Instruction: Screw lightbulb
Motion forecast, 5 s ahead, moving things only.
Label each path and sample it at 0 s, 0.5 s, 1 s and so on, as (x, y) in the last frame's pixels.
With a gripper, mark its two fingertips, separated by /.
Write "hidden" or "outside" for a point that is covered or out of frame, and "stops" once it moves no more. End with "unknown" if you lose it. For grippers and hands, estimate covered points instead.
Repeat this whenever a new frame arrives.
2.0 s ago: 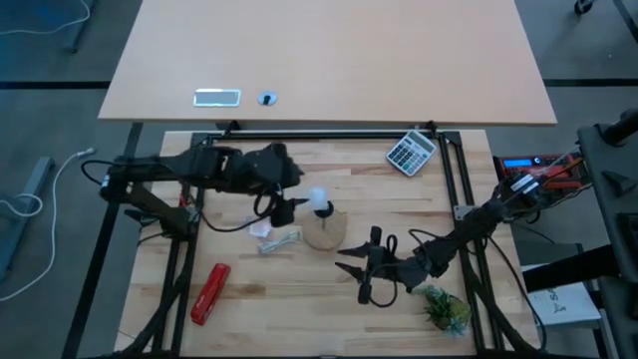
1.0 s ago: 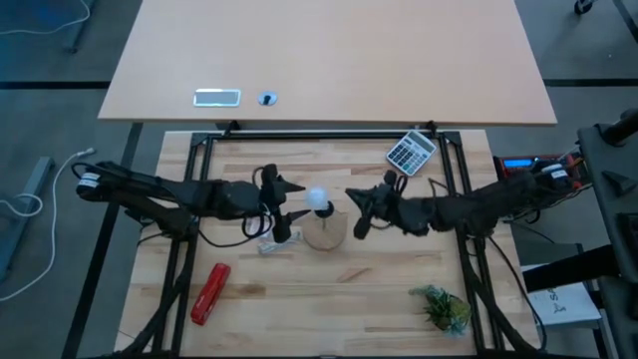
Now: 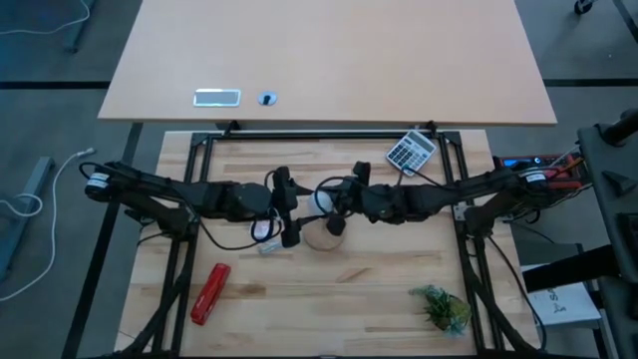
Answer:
white lightbulb: (321, 203) (315, 198) (318, 197) (321, 195) (321, 196) (320, 198) (319, 200) (320, 201) (321, 191) stops
robot's right gripper: (319, 192)/(319, 192) (322, 196)/(322, 196) (330, 199)/(330, 199) (349, 200)/(349, 200) stops

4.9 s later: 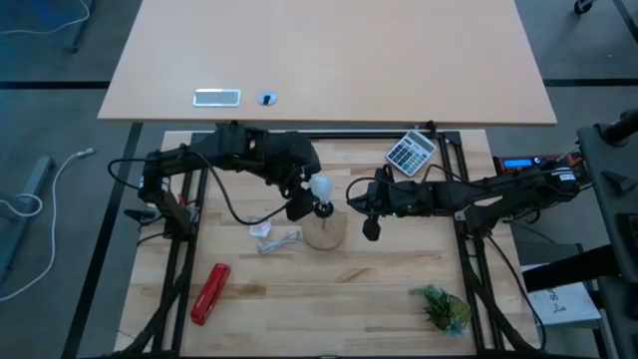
white lightbulb: (321, 188) (322, 191) (324, 194) (324, 196) (326, 197) (330, 200) (329, 202) (328, 203) (328, 201) (328, 196) (328, 194)
robot's left gripper: (313, 183)/(317, 199) (314, 185)/(318, 201) (316, 187)/(320, 203) (316, 191)/(320, 208) (318, 191)/(322, 209) (317, 191)/(323, 211) (311, 191)/(317, 210) (307, 197)/(311, 214) (312, 186)/(316, 201) (310, 186)/(314, 200) (302, 187)/(307, 199)
robot's right gripper: (348, 203)/(348, 203) (351, 208)/(351, 208) (351, 208)/(351, 208) (351, 208)/(351, 208) (344, 202)/(344, 202) (344, 202)/(344, 202) (344, 202)/(344, 202) (342, 219)/(342, 219) (340, 206)/(340, 206) (340, 199)/(340, 199) (345, 190)/(345, 190)

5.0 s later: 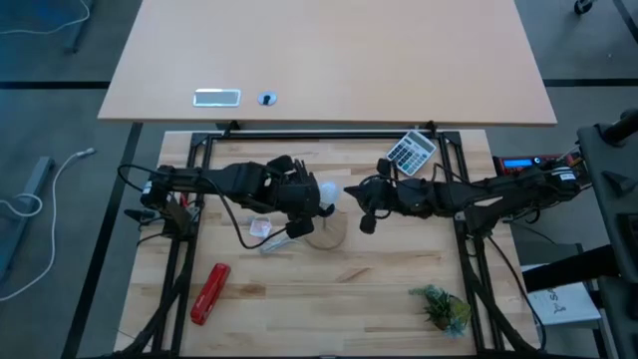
robot's left gripper: (302, 187)/(307, 199) (311, 188)/(315, 199) (315, 192)/(319, 201) (315, 195)/(318, 204) (309, 199)/(313, 206) (315, 196)/(319, 201) (308, 201)/(312, 206) (303, 191)/(313, 205) (307, 196)/(317, 211) (312, 197)/(313, 199) (312, 198)/(313, 198)

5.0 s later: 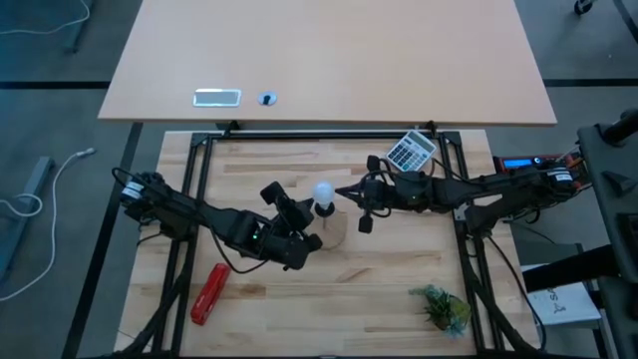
robot's right gripper: (336, 192)/(336, 192) (335, 197)/(335, 197) (336, 194)/(336, 194) (333, 189)/(333, 189) (328, 192)/(328, 192) (329, 197)/(329, 197) (330, 199)/(330, 199) (340, 188)/(340, 188) (337, 185)/(337, 185) (334, 195)/(334, 195) (334, 206)/(334, 206)

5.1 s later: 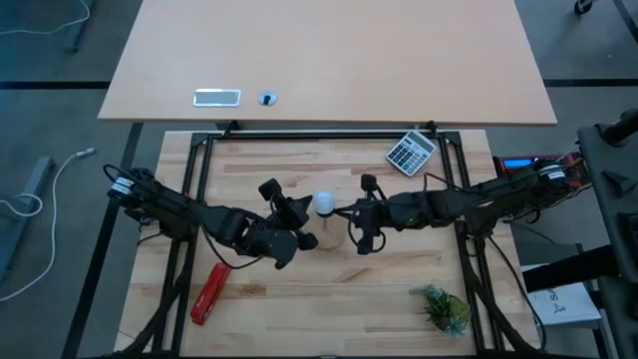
robot's right gripper: (334, 210)/(334, 210) (334, 206)/(334, 206) (341, 200)/(341, 200) (338, 195)/(338, 195) (336, 199)/(336, 199) (337, 199)/(337, 199) (338, 194)/(338, 194) (335, 199)/(335, 199) (335, 207)/(335, 207) (340, 198)/(340, 198) (335, 196)/(335, 196)

